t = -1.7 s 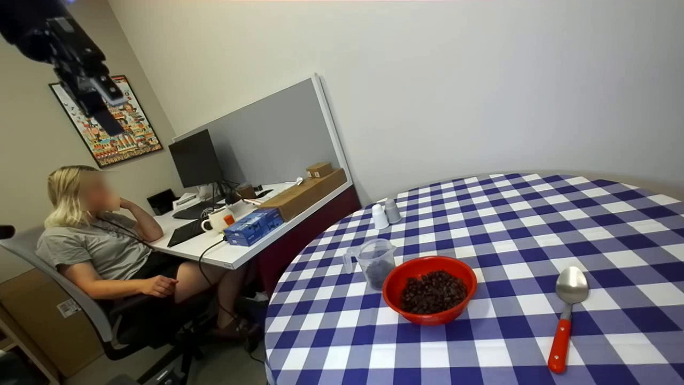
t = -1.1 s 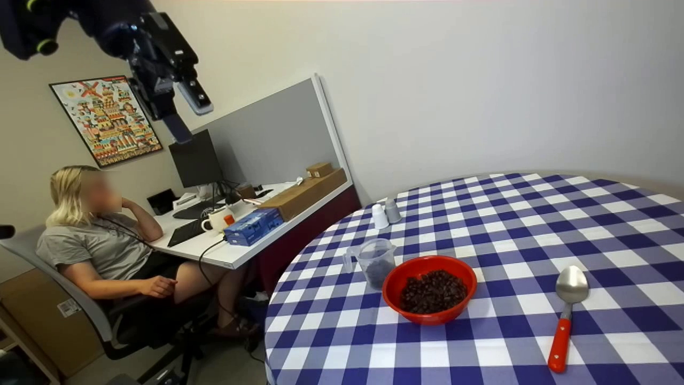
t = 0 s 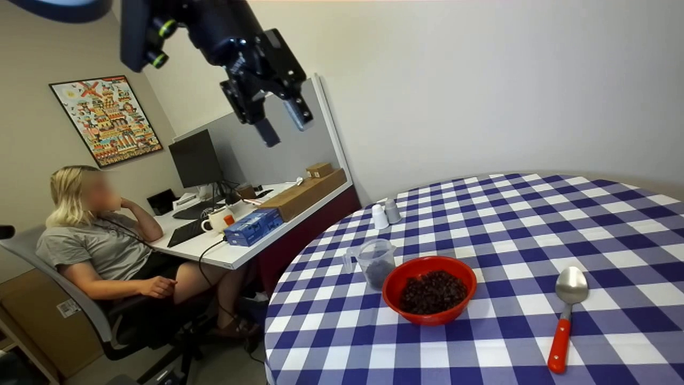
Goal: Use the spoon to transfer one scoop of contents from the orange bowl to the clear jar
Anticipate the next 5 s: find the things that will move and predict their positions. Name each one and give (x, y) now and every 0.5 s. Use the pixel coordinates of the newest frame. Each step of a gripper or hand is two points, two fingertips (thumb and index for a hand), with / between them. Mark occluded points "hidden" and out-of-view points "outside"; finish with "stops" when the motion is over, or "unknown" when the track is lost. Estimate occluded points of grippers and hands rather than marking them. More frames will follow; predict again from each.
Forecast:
metal spoon with red handle: (565, 318) (565, 318) (565, 318) (565, 318) (565, 318) (565, 318) (565, 318) (566, 318) (567, 318) (565, 314) (542, 284)
human hand on the right: (175, 281)/(173, 290) (174, 279)/(172, 287) (153, 247)/(157, 252) (53, 191)/(50, 185) (56, 190)/(55, 184) (96, 216)/(97, 214) (136, 242)/(140, 244) (169, 264)/(174, 270) (172, 272)/(174, 279) (175, 278)/(174, 287) (176, 278)/(175, 287)
gripper: (312, 128)/(280, 145) (447, 165)/(399, 176) (522, 211)/(460, 216) (591, 261)/(508, 252) (618, 291)/(526, 271) (573, 305)/(501, 286) (587, 340)/(511, 316) (600, 369)/(520, 339) (586, 379)/(544, 362) (576, 368)/(559, 362) (551, 332)/(536, 327)

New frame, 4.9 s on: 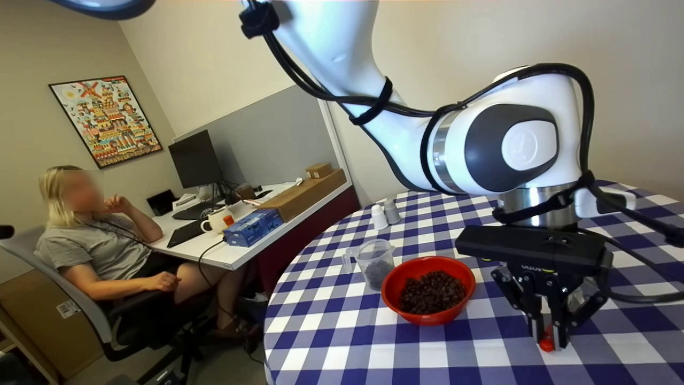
metal spoon with red handle: (553, 302) (513, 240) (467, 207) (436, 188) (431, 202) (427, 218) (427, 230) (439, 232) (449, 241) stops
human hand on the left: (108, 211)/(105, 202) (109, 214)/(109, 201) (109, 214)/(109, 201) (109, 214)/(109, 201) (134, 215)/(136, 207) (162, 216)/(166, 214) (171, 218)/(177, 219) (139, 224)/(146, 222) (132, 224)/(138, 222) (128, 214)/(132, 208) (110, 209)/(107, 199)
human hand on the right: (176, 278)/(175, 287) (176, 278)/(175, 287) (176, 278)/(175, 287) (167, 232)/(173, 228) (171, 230)/(178, 225) (175, 230)/(182, 227) stops
gripper: (560, 350)/(544, 344) (522, 275)/(509, 273) (479, 235)/(466, 237) (454, 203)/(440, 208) (456, 220)/(445, 230) (440, 235)/(433, 246) (452, 214)/(448, 226) (469, 212)/(467, 224) (480, 218)/(480, 230) (474, 231)/(475, 243) (477, 219)/(480, 230)

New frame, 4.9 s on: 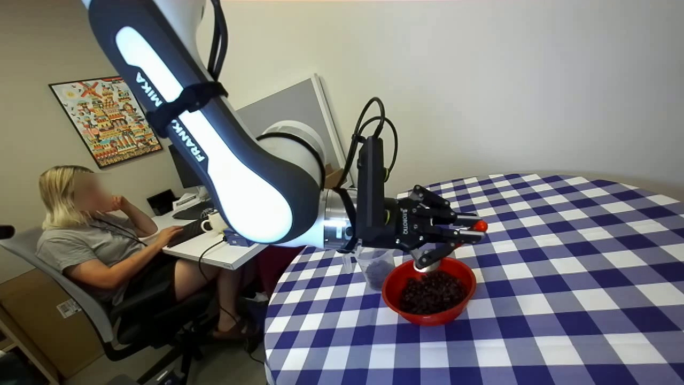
metal spoon with red handle: (449, 248) (454, 240) (453, 240) (457, 255) (461, 270) (466, 283) (473, 290) (474, 297) (460, 302) (445, 305) (433, 316)
orange bowl of beans: (429, 290) (429, 290) (429, 290) (429, 290) (429, 290) (432, 290) (441, 290) (448, 289) (450, 289) (449, 290) (450, 297)
gripper: (476, 223)/(478, 235) (483, 213)/(487, 223) (479, 210)/(484, 221) (470, 230)/(475, 240) (484, 241)/(489, 252) (499, 264)/(504, 277) (511, 284)/(514, 299) (501, 296)/(501, 312) (476, 301)/(472, 315) (459, 309)/(451, 321) (444, 326)/(434, 338)

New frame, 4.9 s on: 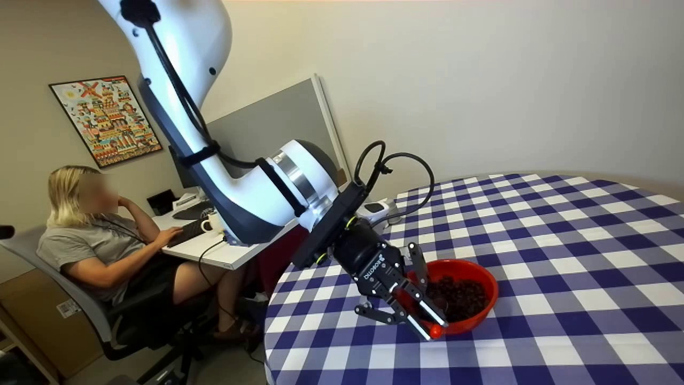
metal spoon with red handle: (435, 314) (419, 325) (391, 332) (382, 329) (372, 325) (367, 317) (363, 308) (357, 304) (351, 301) (345, 298) (346, 286)
orange bowl of beans: (450, 296) (446, 305) (420, 313) (409, 311) (398, 308) (392, 302) (388, 296) stops
human hand on the left: (109, 209)/(107, 199) (110, 207)/(108, 198) (121, 187)/(120, 178) (103, 197)/(97, 192) (85, 206)/(74, 206) (108, 207)/(99, 207) (137, 205)/(131, 205) (132, 207)/(128, 203) (122, 208)/(118, 201) (112, 209)/(109, 199) (111, 210)/(108, 199)
gripper: (446, 324)/(436, 335) (423, 340)/(412, 349) (384, 346)/(372, 351) (364, 343)/(354, 344) (349, 340)/(340, 338) (338, 330)/(330, 327) (337, 318)/(329, 314) (339, 314)/(331, 311) (326, 318)/(318, 314) (319, 315)/(310, 311) (327, 308)/(319, 303)

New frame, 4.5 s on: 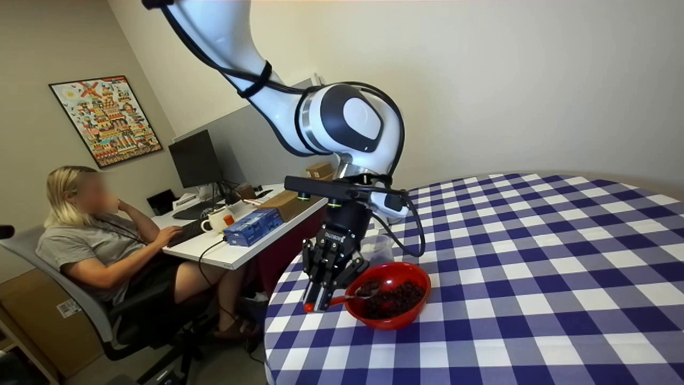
metal spoon with red handle: (344, 297) (346, 285) (348, 272) (343, 264) (339, 258) (343, 255) (349, 252) (362, 248) (373, 247) (373, 244) (373, 240)
gripper: (319, 315)/(311, 310) (328, 307)/(319, 302) (326, 291)/(317, 286) (317, 282)/(309, 279) (318, 272)/(310, 269) (324, 269)/(316, 267) (331, 269)/(323, 267) (346, 266)/(337, 264) (368, 264)/(359, 265) (371, 259)/(362, 262) (373, 253)/(364, 258)

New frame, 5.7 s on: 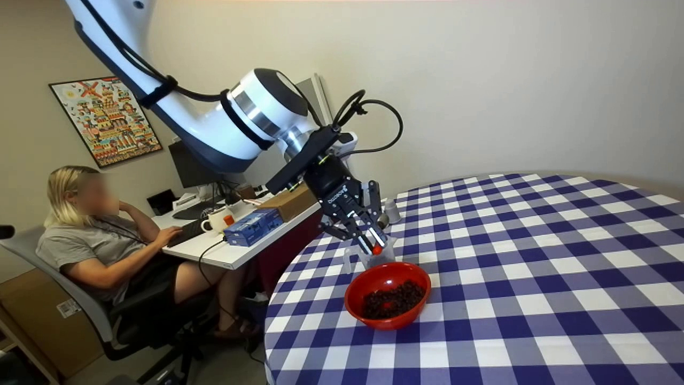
metal spoon with red handle: (377, 234) (373, 232) (369, 229) (388, 224) (459, 197) (491, 247) (517, 302) (511, 334) stops
human hand on the left: (111, 210)/(108, 199) (111, 210)/(108, 199) (111, 210)/(108, 199) (113, 209)/(110, 199) (122, 206)/(119, 198) (127, 188)/(123, 178) stops
gripper: (385, 246)/(376, 252) (385, 240)/(377, 248) (383, 236)/(377, 244) (389, 243)/(381, 251) (465, 217)/(453, 224) (481, 286)/(467, 287) (525, 348)/(508, 345) outside/(495, 382) (507, 363)/(457, 350) (471, 227)/(422, 224) (402, 157)/(364, 164)

